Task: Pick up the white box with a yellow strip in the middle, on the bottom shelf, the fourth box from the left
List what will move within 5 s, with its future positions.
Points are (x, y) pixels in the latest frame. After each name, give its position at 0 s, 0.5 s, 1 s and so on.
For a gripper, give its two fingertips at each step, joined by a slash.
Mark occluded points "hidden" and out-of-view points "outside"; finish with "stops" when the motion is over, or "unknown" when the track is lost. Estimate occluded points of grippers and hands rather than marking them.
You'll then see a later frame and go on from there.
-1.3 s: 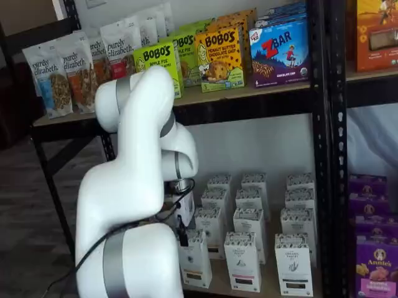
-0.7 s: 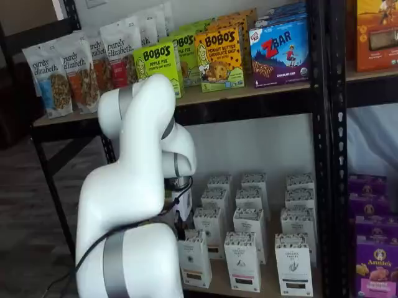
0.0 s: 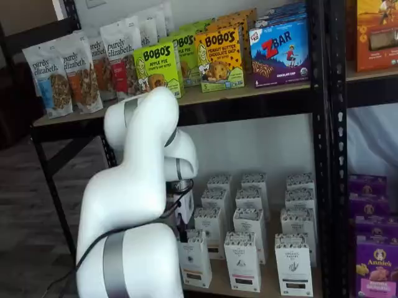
white box with yellow strip: (195, 259) (195, 259) (195, 259) (195, 259) (195, 259) (195, 259) (195, 259) (194, 260) (193, 262) (191, 266) (187, 270)
gripper: (184, 235)/(190, 220) (188, 237)/(194, 222) (189, 241)/(196, 225) (191, 244)/(197, 228) (192, 247)/(198, 231) (194, 248)/(199, 235) (194, 248)/(198, 236) (194, 247)/(197, 238) (192, 248)/(195, 239) (189, 253)/(193, 244) (185, 255)/(189, 246)

